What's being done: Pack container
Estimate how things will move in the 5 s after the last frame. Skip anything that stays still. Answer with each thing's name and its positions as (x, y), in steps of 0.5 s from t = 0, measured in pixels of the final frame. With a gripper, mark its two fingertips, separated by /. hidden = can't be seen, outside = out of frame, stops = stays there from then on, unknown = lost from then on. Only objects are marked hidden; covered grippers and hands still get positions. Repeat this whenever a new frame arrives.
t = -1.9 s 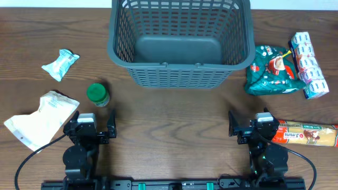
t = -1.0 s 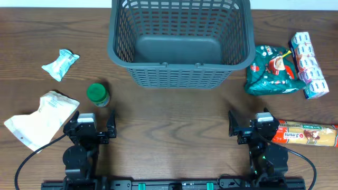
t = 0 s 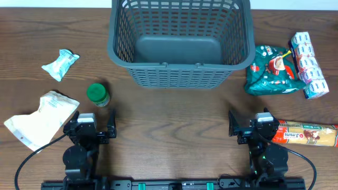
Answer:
robot's right gripper: (233, 112)/(261, 109) (233, 112)/(261, 109) (233, 112)/(261, 109) (235, 113)/(262, 111) (266, 81)/(302, 84) (304, 50)/outside (286, 53)/(313, 54) (284, 52)/(310, 52) (267, 58)/(291, 59) (262, 69)/(285, 71) (259, 72)/(282, 74)

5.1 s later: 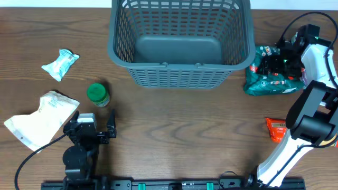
green coffee bag: (273, 71) (271, 70) (272, 71) (285, 62) (304, 46) (298, 34) (254, 30) (210, 25) (209, 27) (207, 38) (204, 43)
robot's right gripper: (259, 72)/(281, 74) (271, 72)/(271, 72) (272, 72)/(272, 72) (288, 64)/(288, 64) (323, 48)/(323, 48) (307, 32)/(307, 32) (235, 15)/(235, 15) (220, 24)/(220, 24) (218, 29)/(218, 29) (212, 41)/(212, 41) (207, 44)/(207, 44)

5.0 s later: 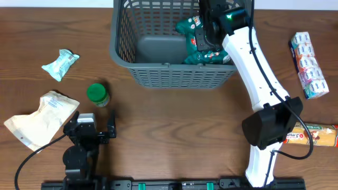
green coffee bag: (204, 43) (200, 52) stops
tissue multipack: (308, 65) (308, 65) (308, 65) (308, 65) (308, 65) (309, 65) (309, 65) (309, 65) (303, 62) stops
robot's right gripper: (207, 44)/(207, 44) (197, 43)/(217, 39) (215, 30)/(238, 27) (306, 35)/outside (319, 51)/outside (304, 66)/(327, 70) (311, 70)/(332, 75) (299, 75)/(318, 77) (291, 74)/(311, 73) (285, 65)/(309, 63) (309, 66)/(334, 70)

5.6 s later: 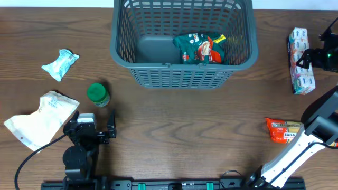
tissue multipack: (302, 61) (302, 61) (301, 61) (302, 55) (307, 31) (294, 12) (209, 12) (177, 26) (174, 24) (174, 27) (173, 29)
robot's right gripper: (301, 64)/(324, 67) (298, 66)/(321, 69) (286, 76)/(307, 80) (294, 78)/(297, 79) (292, 67)/(296, 68) (293, 14)/(299, 13) (213, 36)/(217, 31) (202, 52)/(204, 47) (201, 47)/(203, 42) (196, 60)/(198, 56) (196, 60)/(198, 56)

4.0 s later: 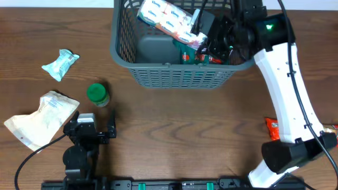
tissue multipack: (174, 24) (174, 27) (173, 29) (172, 34) (173, 47) (174, 59) (170, 63) stops
robot's right gripper: (201, 47)/(203, 42) (196, 60)/(198, 56) (196, 60)/(198, 56) (197, 54)/(199, 51) (201, 60)/(203, 56) (199, 64)/(204, 52) (196, 55)/(207, 37) (235, 10)/(268, 4) (308, 30)/(333, 53) (327, 34)/outside outside

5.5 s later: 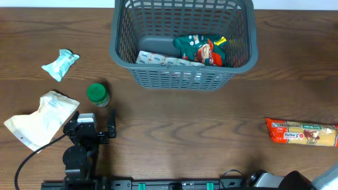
robot's right gripper: outside (316, 118)/(319, 145) (315, 117)/(316, 143) (307, 121)/(309, 146) (308, 127)/(310, 151) (306, 126)/(308, 150) (306, 126)/(308, 146) (304, 124)/(303, 147) stops

